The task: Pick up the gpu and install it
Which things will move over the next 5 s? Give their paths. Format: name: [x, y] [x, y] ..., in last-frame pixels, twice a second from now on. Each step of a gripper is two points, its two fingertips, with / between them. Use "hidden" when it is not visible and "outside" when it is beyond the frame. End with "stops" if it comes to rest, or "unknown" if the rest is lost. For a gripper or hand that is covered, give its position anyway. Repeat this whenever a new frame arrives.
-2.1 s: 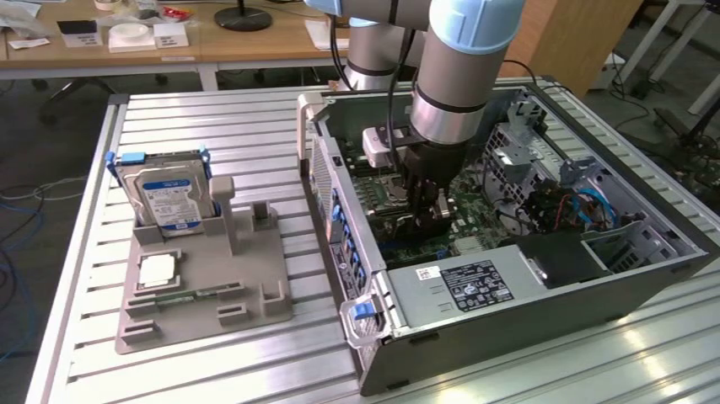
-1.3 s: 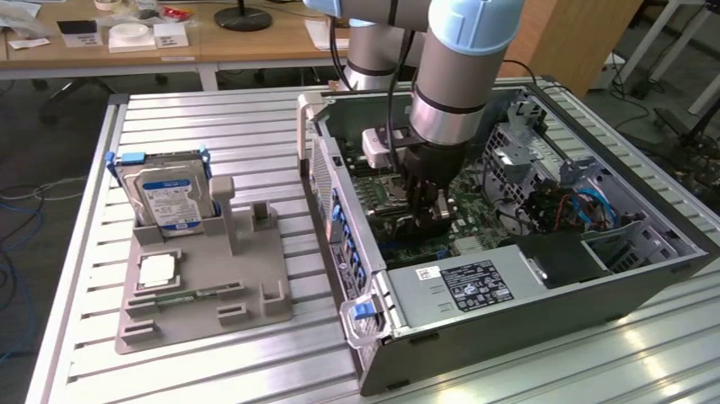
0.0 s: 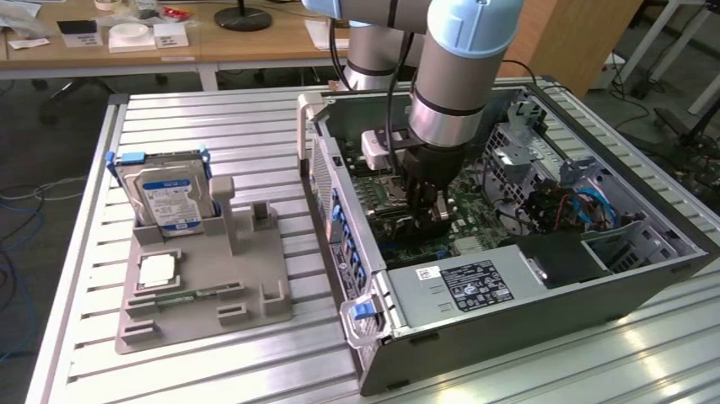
gripper: [410, 221]/[414, 230] [410, 221]/[414, 230] [408, 215]/[417, 236] [408, 212]/[418, 235] [410, 205]/[420, 228] [412, 199]/[423, 221] [413, 196]/[424, 218] [414, 192]/[425, 214] [416, 188]/[427, 210] stops

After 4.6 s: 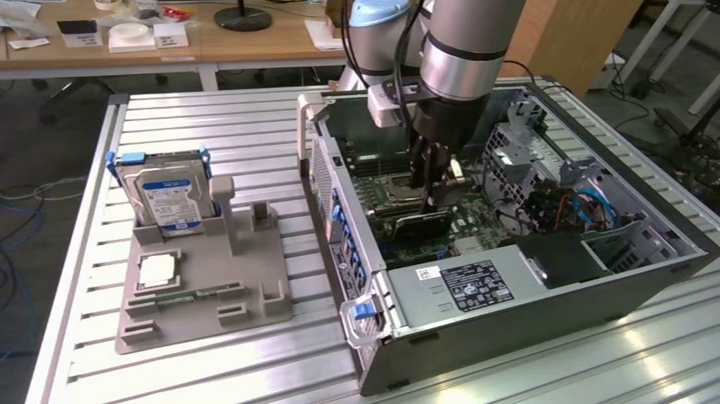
gripper: [416, 187]/[427, 210] [416, 185]/[427, 208] [416, 181]/[428, 204] [417, 179]/[428, 202] [417, 179]/[428, 202] [417, 179]/[428, 202] [417, 180]/[428, 202] [419, 185]/[425, 198] [421, 190]/[422, 193] stops

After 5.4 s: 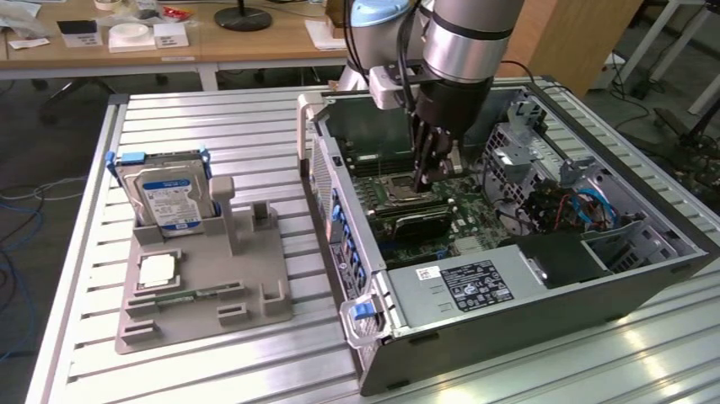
gripper: [420, 189]/[420, 190] [418, 193]/[418, 194] [417, 198]/[417, 198] [416, 198]/[417, 199] [415, 202]/[415, 202] [415, 204]/[415, 205] [414, 207]/[414, 208] [413, 210]/[413, 210] stops

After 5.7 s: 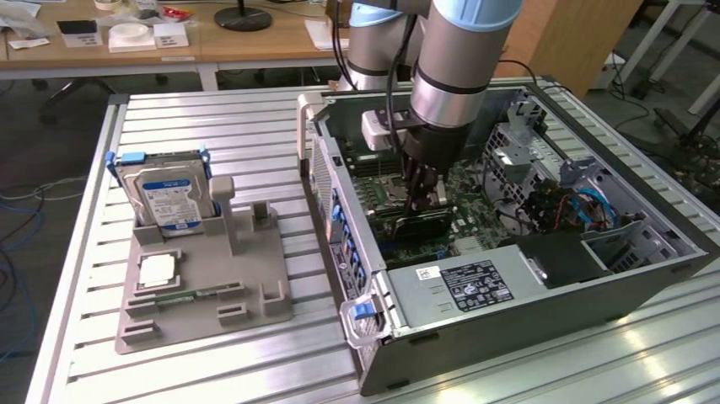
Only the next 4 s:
gripper: [411, 214]/[411, 214] [411, 214]/[411, 214] [411, 214]/[411, 214] [410, 214]/[410, 215] [410, 214]/[410, 215] [411, 210]/[411, 211] [413, 204]/[414, 204] [415, 197]/[416, 198] [417, 192]/[417, 192]

